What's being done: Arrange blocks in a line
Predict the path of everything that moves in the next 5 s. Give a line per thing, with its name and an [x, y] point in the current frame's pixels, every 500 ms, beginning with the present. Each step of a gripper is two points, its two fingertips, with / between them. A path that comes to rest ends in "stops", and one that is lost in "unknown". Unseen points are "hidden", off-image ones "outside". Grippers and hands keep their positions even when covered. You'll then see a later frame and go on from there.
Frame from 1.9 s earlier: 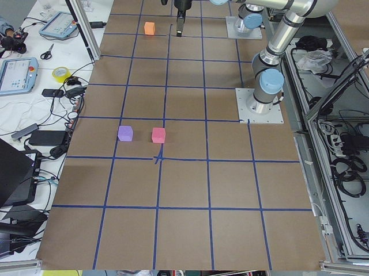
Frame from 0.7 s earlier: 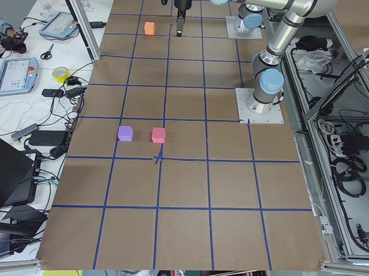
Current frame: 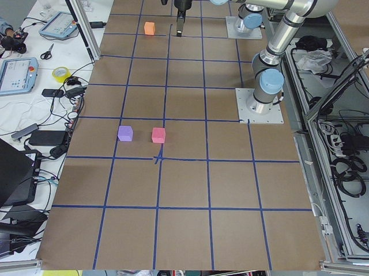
orange block: [149, 28] [149, 28] [149, 28] [149, 28] [149, 28] [149, 28] [149, 28] [149, 29] [149, 31] [149, 37] [148, 44]
robot's right gripper: outside outside outside [163, 4]/outside [153, 18]/[154, 11] [150, 27]/[153, 20] [149, 31]/[152, 24] [150, 33]/[152, 26] [150, 32]/[151, 28] [145, 33]/[146, 28] [146, 42]/[146, 37]

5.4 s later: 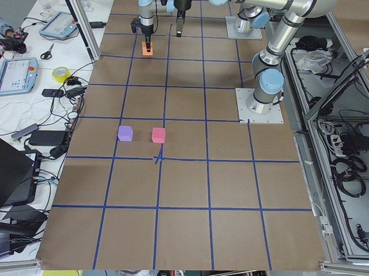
orange block: [148, 49] [149, 56] [150, 58] [150, 59] [150, 59] [150, 59] [150, 59] [150, 59] [150, 59] [149, 61] [145, 79]
robot's left gripper: [178, 37]/[180, 26] [178, 37]/[180, 26] [178, 38]/[180, 26] [178, 38]/[179, 26] [176, 35]/[177, 23] [164, 40]/[165, 27] [153, 49]/[152, 37] [150, 56]/[149, 46] [149, 62]/[148, 52] [148, 61]/[148, 55] [142, 70]/[142, 64]
robot's right gripper: [150, 52]/[149, 47] [151, 60]/[151, 55] [152, 62]/[153, 57] [152, 62]/[152, 53] [150, 46]/[151, 38] [155, 10]/[157, 2] outside outside outside outside outside

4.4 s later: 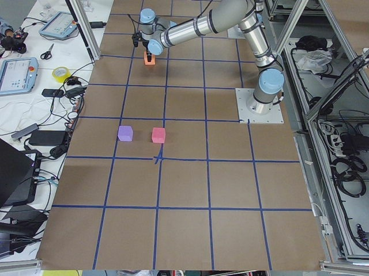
orange block: [149, 58] [145, 76] [141, 93] [137, 111] [138, 120] [140, 128] [140, 130] [141, 133] stops
robot's left gripper: [149, 62]/[149, 55] [143, 67]/[143, 61] [138, 88]/[139, 81] [136, 115]/[137, 108] [137, 127]/[138, 119] [139, 131]/[139, 124] [139, 135]/[139, 127] [140, 137]/[141, 130] [141, 137]/[142, 130] [142, 138]/[143, 130] [139, 138]/[141, 125]

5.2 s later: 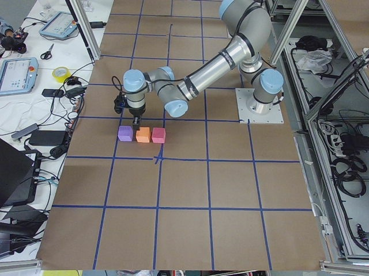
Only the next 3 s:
robot's left gripper: [138, 131]/[140, 118] [148, 82]/[148, 70] [167, 41]/[170, 30] [176, 30]/[178, 19] [179, 30]/[180, 20] stops

